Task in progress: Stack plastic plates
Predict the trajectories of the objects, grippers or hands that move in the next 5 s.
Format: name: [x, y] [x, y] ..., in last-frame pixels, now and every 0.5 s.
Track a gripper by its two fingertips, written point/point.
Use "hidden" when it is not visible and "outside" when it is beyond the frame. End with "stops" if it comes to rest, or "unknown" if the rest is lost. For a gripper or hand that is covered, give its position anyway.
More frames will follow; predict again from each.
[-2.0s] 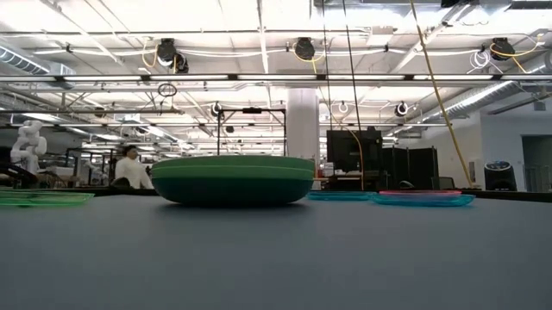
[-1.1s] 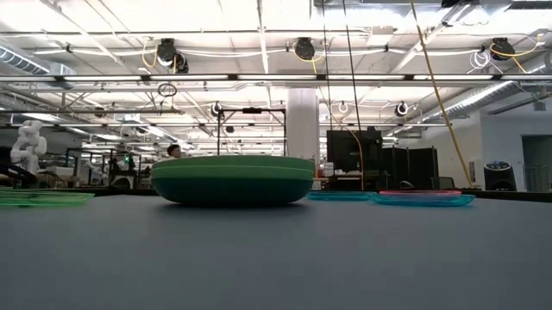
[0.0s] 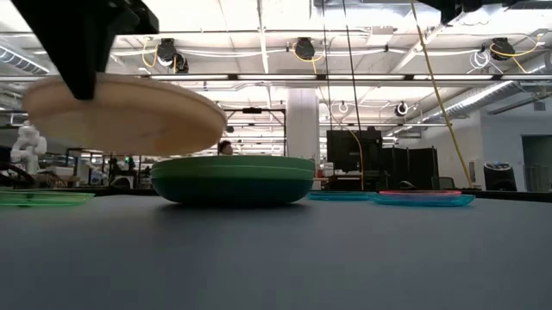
beige plate: [125, 115] [182, 125] [217, 138] [230, 147] [235, 153] hidden hidden hidden hidden hidden hidden
robot's left gripper: [92, 97]/[91, 96] [149, 114]/[148, 114] [197, 132]/[196, 132] [216, 142]/[215, 141] [221, 143]/[219, 142] [222, 143]/[220, 143] [238, 82]/[236, 79] [234, 59]/[231, 56] [214, 93]/[213, 93] [194, 87]/[195, 86] [186, 94]/[186, 94]
robot's right gripper: outside [407, 5]/[406, 7] [407, 7]/[406, 8] [408, 8]/[406, 10] [408, 8]/[406, 10] [408, 8]/[406, 10] [392, 33]/[392, 35] [369, 65]/[370, 67] [352, 95]/[354, 96] [415, 154]/[417, 155] [406, 191]/[413, 188]

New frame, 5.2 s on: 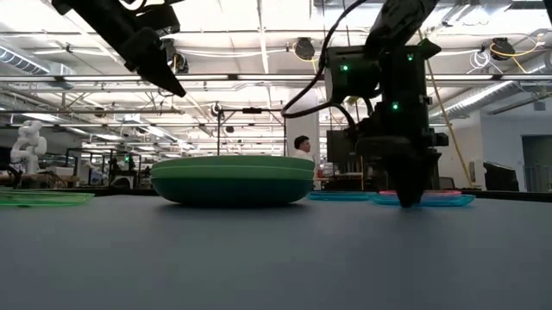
translucent blue plate: [422, 200] [425, 198] [403, 185] [340, 156] [287, 142] [267, 145] hidden hidden hidden hidden hidden
robot's left gripper: [185, 95]/[186, 95] [188, 93]/[188, 92] [188, 93]/[188, 92] [188, 93]/[188, 92] [193, 87]/[194, 87] [193, 87]/[194, 86] [193, 87]/[193, 87] [193, 87]/[193, 86] [199, 78]/[200, 77] stops
robot's right gripper: [409, 202]/[416, 198] [414, 200]/[416, 199] [391, 173]/[391, 173] [336, 130]/[336, 130] [287, 127]/[287, 127] [273, 132]/[273, 132] [284, 136]/[284, 135] [305, 115]/[304, 115] [339, 142]/[339, 142] [356, 162]/[353, 158] [359, 190]/[357, 186]

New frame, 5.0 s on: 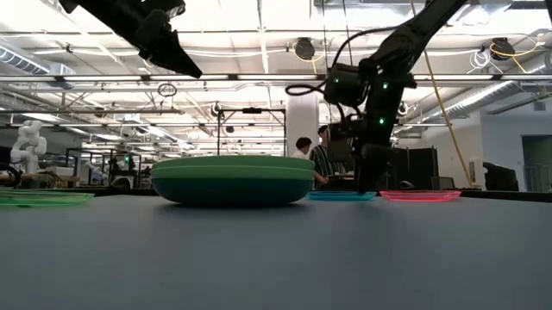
translucent blue plate: [340, 195] [340, 195] [342, 193] [336, 179] [298, 140] [267, 127] hidden hidden hidden hidden hidden
robot's right gripper: [359, 190]/[357, 186] [356, 201]/[354, 197] [354, 198]/[353, 197] [344, 165]/[344, 165] [306, 123]/[306, 123] [284, 123]/[284, 123] [273, 136]/[272, 134] [271, 134]/[272, 133] [269, 106]/[271, 108] [341, 137]/[345, 138] [371, 162]/[379, 161]

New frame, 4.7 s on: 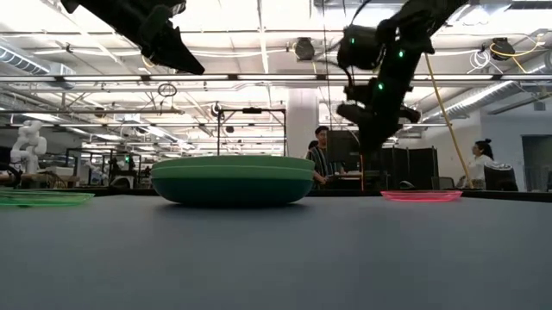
translucent pink plate: [420, 195] [420, 195] [420, 195] [420, 195] [404, 186] [308, 145] [287, 149] [267, 154] [246, 158] hidden hidden
robot's left gripper: [204, 72]/[205, 71] [204, 72]/[205, 71] [204, 72]/[205, 71] [204, 72]/[205, 71] [204, 73]/[205, 71] [204, 72]/[205, 71] [205, 71]/[205, 70] [206, 70]/[206, 69] [205, 70]/[206, 69] [205, 70]/[206, 69] [184, 91]/[185, 88]
robot's right gripper: [363, 151]/[370, 151] [375, 170]/[383, 168] [386, 195]/[394, 192] [389, 196]/[391, 194] [376, 177]/[376, 177] [302, 124]/[302, 124] [279, 105]/[279, 105] [262, 131]/[262, 131] [261, 135]/[261, 132] [264, 137]/[264, 135] [320, 120]/[319, 117]

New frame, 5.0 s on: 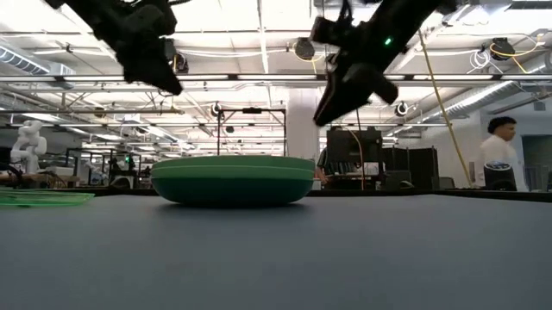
translucent green plate: [33, 199] [33, 199] [33, 199] [33, 199] [33, 199] [34, 199] [34, 199] [34, 199] [34, 199] [38, 199] [51, 192]
robot's left gripper: [184, 91]/[185, 88] [110, 120]/[114, 117] [53, 161]/[57, 160] [61, 179]/[65, 181] [48, 195]/[51, 198] [57, 187]/[59, 190] [56, 191]/[59, 194] [62, 198]/[65, 201] [66, 198]/[69, 200] [64, 206]/[66, 210] [75, 198]/[75, 198]
robot's right gripper: [320, 120]/[319, 117] [346, 76]/[346, 75] [351, 63]/[350, 63] stops

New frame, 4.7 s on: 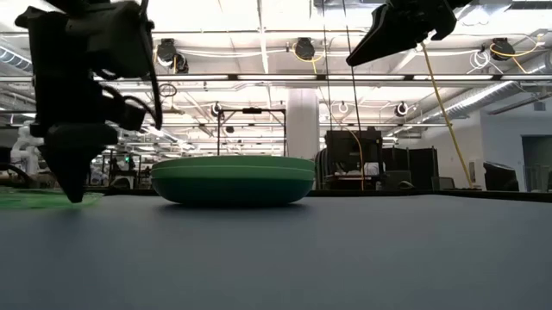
translucent green plate: [40, 199] [58, 188] [92, 159] [163, 122] [221, 116] [227, 116] hidden hidden hidden hidden hidden
robot's left gripper: [70, 201]/[73, 204] [73, 198]/[73, 198] [100, 141]/[100, 141] [168, 92]/[168, 92] [225, 90]/[225, 90] [232, 95]/[232, 95] [235, 105]/[236, 106] [234, 111]/[235, 111] [204, 115]/[202, 117] [214, 91]/[213, 93] [204, 91]/[203, 93]
robot's right gripper: [351, 61]/[350, 60] [351, 61]/[350, 60] [351, 61]/[350, 60] [351, 61]/[350, 60] [351, 61]/[350, 60] [351, 61]/[350, 60] [351, 61]/[350, 61] [352, 62]/[350, 61] [352, 62]/[352, 64] [350, 27]/[351, 36] [344, 3]/[344, 16]

